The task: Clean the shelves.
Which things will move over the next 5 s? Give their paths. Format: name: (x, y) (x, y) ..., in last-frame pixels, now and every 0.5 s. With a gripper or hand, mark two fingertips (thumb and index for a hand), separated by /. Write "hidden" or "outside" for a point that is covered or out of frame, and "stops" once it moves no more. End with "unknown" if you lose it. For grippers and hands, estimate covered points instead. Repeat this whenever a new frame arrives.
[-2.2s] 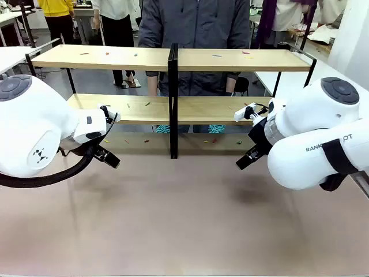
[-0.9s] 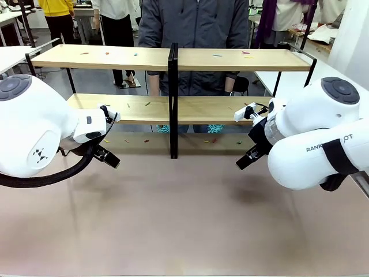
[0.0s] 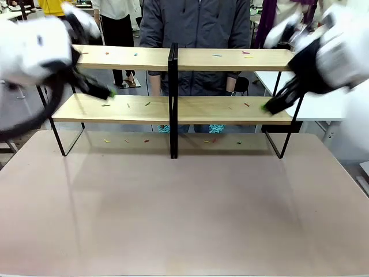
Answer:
turquoise microfiber duster: (164, 123) (164, 123) (178, 115) (181, 87) (178, 45) (175, 3) (157, 2) (139, 1) (133, 8) (133, 14) (135, 18)
human hand on the left: (163, 117)/(160, 123) (163, 116)/(160, 123) (166, 97)/(162, 104) (171, 69)/(168, 75) (176, 35)/(176, 40) (180, 2)/(184, 5) (171, 3)/(163, 6) (161, 5)/(141, 7) (161, 12)/(142, 17) (162, 15)/(146, 21) (162, 16)/(149, 22)
robot's left gripper: (115, 95)/(92, 78) (101, 78)/(77, 58) (108, 83)/(83, 69) (98, 56)/(69, 49) (91, 52)/(60, 43) (92, 56)/(62, 46) (93, 58)/(62, 47) (89, 59)/(59, 47) (91, 74)/(62, 61) (90, 66)/(61, 52) (88, 52)/(58, 39)
robot's right gripper: (288, 88)/(263, 109) (318, 63)/(288, 87) (318, 61)/(285, 80) (316, 50)/(281, 62) (319, 48)/(281, 53) (324, 45)/(283, 49) (325, 44)/(284, 47) (324, 43)/(283, 47) (322, 45)/(281, 49) (319, 49)/(279, 53) (318, 51)/(277, 55)

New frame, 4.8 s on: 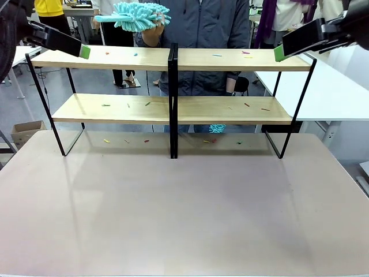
turquoise microfiber duster: (134, 17) (136, 20) (138, 23) (139, 22) (140, 22) (143, 20) stops
human hand on the left: (162, 15)/(148, 22) (163, 17)/(150, 23) (164, 17)/(151, 23) (164, 17)/(151, 23) (165, 17)/(152, 23) (166, 17)/(154, 22) (166, 16)/(154, 21) (165, 16)/(153, 21) (165, 16)/(153, 22) (167, 17)/(156, 22) (175, 16)/(167, 21)
robot's left gripper: (89, 53)/(58, 40) (89, 52)/(59, 39) (89, 54)/(59, 42) (89, 53)/(59, 41) (96, 53)/(69, 43) (111, 44)/(99, 57) (115, 40)/(104, 60) (133, 18)/(128, 50) (139, 18)/(135, 43) (139, 24)/(136, 38) (140, 30)/(139, 34)

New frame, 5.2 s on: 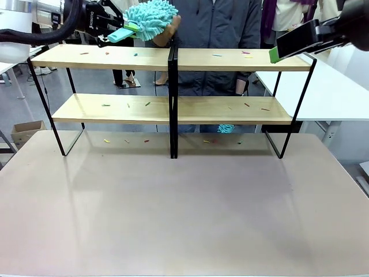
turquoise microfiber duster: (145, 21) (89, 1) hidden hidden hidden hidden (50, 77) (109, 195) (119, 199) (147, 208) (176, 211)
turquoise microfiber duster: (228, 123) (234, 124) (231, 127) (230, 127) (223, 121) (198, 111) (170, 111) (159, 120) (150, 126) (129, 124) (112, 122)
human hand on the left: (179, 16)/(172, 20) (183, 98)/(178, 105) (165, 126)/(161, 132) (166, 126)/(163, 132) (175, 115)/(171, 122) (177, 93)/(172, 100) (165, 87)/(160, 92) (163, 92)/(157, 95) (155, 94)/(149, 97) (135, 95)/(127, 96) (119, 95)/(110, 96)
human hand on the right: (232, 114)/(236, 122) (237, 117)/(240, 124) (232, 122)/(238, 129) (229, 124)/(238, 131) (227, 114)/(232, 122) (227, 103)/(230, 112) (231, 106)/(234, 115) (218, 103)/(220, 112) (216, 102)/(218, 111) (213, 102)/(216, 111) (212, 102)/(214, 111)
robot's left gripper: (140, 29)/(139, 33) outside outside outside outside outside (41, 94)/(42, 98) (51, 215)/(52, 213) (58, 205)/(59, 204) (125, 233)/(123, 231) (128, 233)/(126, 231)

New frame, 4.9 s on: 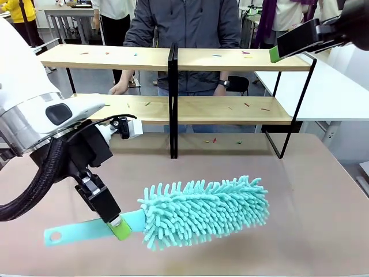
turquoise microfiber duster: (170, 216) (198, 193) (208, 173) (201, 162) (207, 157) (205, 154) (193, 148) (189, 145) (194, 142) (208, 147) (228, 155)
turquoise microfiber duster: (112, 122) hidden hidden hidden hidden hidden hidden hidden (147, 48) (138, 37) (113, 27)
human hand on the left: (119, 95)/(110, 96) outside outside outside outside outside outside outside (133, 57)/(127, 61) (128, 23)/(121, 33) (113, 6)/(102, 12)
human hand on the right: (212, 102)/(214, 111) (211, 102)/(214, 111) (211, 102)/(214, 111) (211, 103)/(214, 112) (211, 106)/(215, 115) (212, 114)/(216, 122) (214, 124)/(218, 131) (215, 120)/(219, 127) (210, 109)/(212, 118) (212, 108)/(214, 116) (215, 110)/(218, 118)
robot's left gripper: (125, 234)/(124, 232) (177, 219)/(173, 218) (205, 192)/(200, 192) (203, 180)/(198, 181) (207, 178)/(203, 179) (209, 172)/(204, 173) (192, 164)/(188, 165) (193, 166)/(190, 166) (198, 161)/(194, 162) (211, 164)/(208, 165) (224, 173)/(220, 173)

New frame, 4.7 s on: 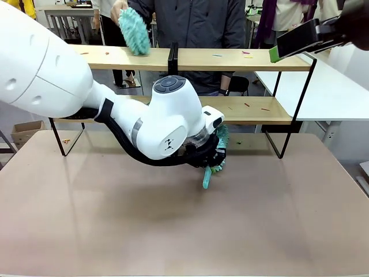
turquoise microfiber duster: (215, 150) (236, 159) (251, 162) (265, 166) (249, 159) (225, 149) (155, 109) (96, 72) (36, 35) (1, 17) (33, 55)
turquoise microfiber duster: (132, 29) (101, 25) (72, 33) (44, 40) (101, 72) (180, 110) hidden hidden hidden (190, 94) (206, 70)
reddish-brown paper scrap: (84, 54) (84, 54) (74, 117) (64, 180) (62, 192) stops
orange paper scrap: (107, 54) hidden hidden (71, 189) stops
green paper scrap: (239, 143) hidden hidden hidden hidden (288, 175) stops
human hand on the left: (126, 10)/(118, 23) (104, 3)/(91, 5) (82, 10)/(71, 10) (60, 17)/(50, 14) (102, 47)/(93, 46) (161, 84)/(152, 84) (167, 87)/(161, 91) (166, 91)/(160, 96) (166, 96)/(160, 102) (176, 78)/(170, 84) (197, 49)/(190, 54)
human hand on the right: (215, 110)/(218, 118) (214, 110)/(217, 118) (215, 109)/(218, 118) (216, 109)/(219, 117) (222, 109)/(224, 117) (228, 109)/(231, 117) (233, 114)/(235, 122) (232, 116)/(232, 124) (230, 119)/(229, 126) (231, 117)/(231, 125) (236, 111)/(238, 119)
robot's left gripper: (215, 170)/(212, 170) (229, 177)/(226, 177) (229, 190)/(226, 189) (231, 191)/(229, 189) (216, 186)/(213, 184) (191, 173)/(189, 171) (93, 128)/(94, 128) outside outside outside (14, 70)/(18, 74)

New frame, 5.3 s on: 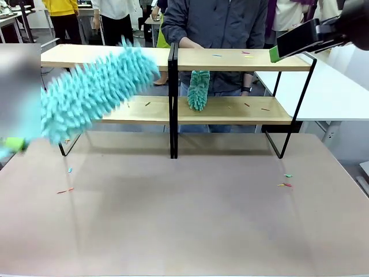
turquoise microfiber duster: (78, 104) (66, 152) (79, 150) (94, 122) (124, 118) (130, 113) (116, 112) (73, 109) (70, 112) (76, 133) (61, 152)
turquoise microfiber duster: (198, 83) (213, 85) (235, 88) (251, 91) (261, 94) (266, 94) (275, 89) (236, 90) (181, 109) (163, 122) hidden
olive paper scrap: hidden (106, 106) (106, 106) hidden hidden (106, 106) hidden hidden (36, 153) (36, 153) hidden
yellow-green paper scrap: (128, 106) hidden (128, 106) hidden hidden hidden hidden hidden (39, 149) (39, 149) hidden
green paper scrap: (148, 104) (148, 104) (148, 104) hidden hidden hidden hidden hidden (36, 144) (36, 144) hidden
thin tan paper scrap: (230, 108) (230, 108) hidden hidden hidden hidden (297, 149) stops
dark red paper scrap: (247, 105) (247, 105) (247, 105) hidden hidden hidden (288, 150) stops
human hand on the left: (204, 50)/(195, 57) (215, 56)/(207, 65) (230, 67)/(224, 77) (242, 75)/(237, 83) (249, 78)/(244, 84) (254, 78)/(248, 85) (250, 75)/(243, 80) (217, 81)/(209, 85) (175, 100)/(169, 106) (160, 117)/(157, 125) (158, 125)/(155, 130)
human hand on the right: (239, 108)/(241, 117) (242, 107)/(244, 116) (243, 107)/(246, 115) (244, 107)/(247, 115) (244, 107)/(247, 115) (244, 107)/(247, 115) (244, 107)/(246, 116) (242, 110)/(244, 118) (234, 116)/(235, 124) (225, 124)/(226, 131) (223, 127)/(227, 133)
robot's left gripper: (24, 148)/(27, 150) (10, 183)/(12, 184) (42, 173)/(41, 174) (71, 147)/(70, 148) (112, 139)/(110, 140) (121, 133)/(119, 134) (108, 131)/(105, 132) (58, 133)/(55, 135) (71, 125)/(67, 127) (71, 149)/(69, 151) outside

